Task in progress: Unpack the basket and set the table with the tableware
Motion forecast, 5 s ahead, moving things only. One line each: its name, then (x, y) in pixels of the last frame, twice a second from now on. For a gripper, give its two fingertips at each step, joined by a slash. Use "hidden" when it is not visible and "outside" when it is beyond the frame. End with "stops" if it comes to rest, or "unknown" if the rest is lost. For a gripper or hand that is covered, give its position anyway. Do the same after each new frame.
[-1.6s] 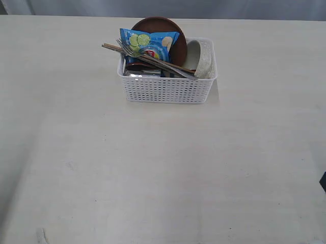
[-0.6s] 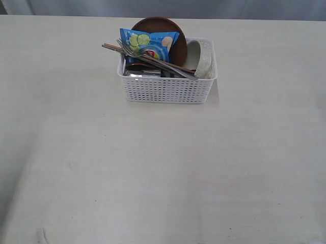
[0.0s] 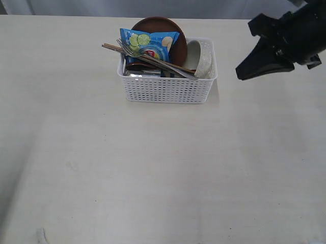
metal fork: (155, 60) (155, 60) (155, 60) (155, 60) (155, 60) (155, 60) (155, 58) (154, 44) (133, 61) (107, 86) (94, 105)
robot's right gripper: (239, 75)/(239, 75) (243, 15)/(243, 15) (229, 5)/(229, 5) (141, 33)/(141, 33) (135, 47)/(143, 39) (145, 48)/(157, 37) (154, 68)/(165, 56) (157, 63)/(159, 62) (116, 50)/(118, 49) (65, 89)/(68, 88) (100, 120)/(103, 120)

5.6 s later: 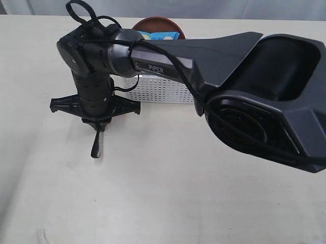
metal table knife: hidden hidden hidden hidden hidden hidden (154, 64) (154, 64) (154, 63) (153, 60) (151, 57)
wooden chopstick: hidden hidden hidden hidden hidden hidden (149, 58) (149, 58) (148, 58) (147, 54) (146, 50)
robot's right gripper: (99, 126)/(102, 126) (99, 126)/(102, 126) (99, 126)/(101, 126) (89, 124)/(108, 124) (80, 110)/(101, 111) (101, 38)/(122, 29) (119, 42)/(135, 26) (125, 60)/(140, 41) (127, 67)/(141, 52) (136, 50)/(139, 47) (134, 45)/(136, 42)

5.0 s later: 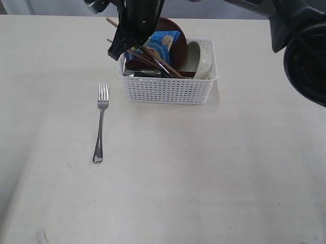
metal table knife: (151, 57) (150, 46) (154, 29) (190, 22) (226, 15) (256, 29) (262, 128) (256, 114) stops
wooden chopstick: (146, 50) (147, 36) (158, 20) (198, 15) (238, 9) (269, 24) (265, 121) (258, 112) (261, 111) stops
robot's right gripper: (134, 45)/(136, 42) (131, 22)/(134, 19) (136, 2)/outside outside outside outside (254, 101)/(258, 101) (240, 94)/(252, 94) (237, 89)/(263, 91) (237, 111)/(255, 106) (240, 114)/(259, 111)

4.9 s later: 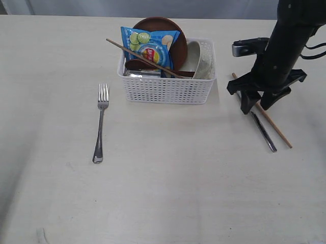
metal table knife: (255, 115) (255, 115) (245, 101) (234, 86) (174, 91) (80, 111) (79, 121) (84, 123) stops
robot's right gripper: (242, 111)/(262, 107) (240, 122)/(257, 119) (247, 119)/(251, 119) (246, 87)/(251, 87) (154, 92)/(161, 93) (59, 103)/(66, 104) (72, 122)/(78, 123) (81, 123)/(87, 124) (66, 116)/(82, 118) (70, 46)/(85, 37) (130, 35)/(142, 25)

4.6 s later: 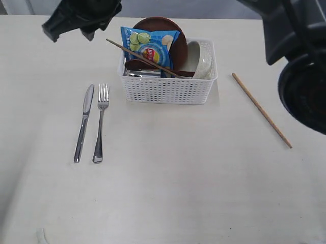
wooden chopstick: (148, 61) (148, 61) (148, 61) (157, 43) (165, 25) (194, 16) (263, 66) (261, 118) (242, 119) (218, 120) (212, 120)
robot's right gripper: (86, 36)/(99, 26) (136, 46)/(149, 32) (135, 68)/(149, 52) (138, 57)/(140, 54) (138, 44)/(139, 42) outside (263, 66)/(266, 66) (224, 33)/(245, 38) (136, 38)/(150, 31) (130, 59)/(142, 48) (139, 58)/(140, 57)

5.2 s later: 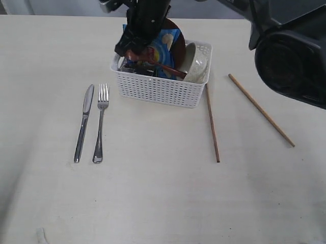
wooden chopstick: (262, 110) (262, 110) (262, 110) (281, 108) (304, 105) (311, 104) stops
dark wooden spoon: (155, 64) (193, 0) (244, 73) (263, 110) (268, 117) (271, 118) stops
robot's right gripper: (133, 50)/(135, 48) outside (259, 49)/(262, 49) (257, 98)/(260, 98) (258, 97)/(265, 98) (274, 68)/(296, 67) (267, 48)/(267, 48) outside (158, 30)/(180, 28) (156, 34)/(178, 32) (162, 36)/(163, 35)

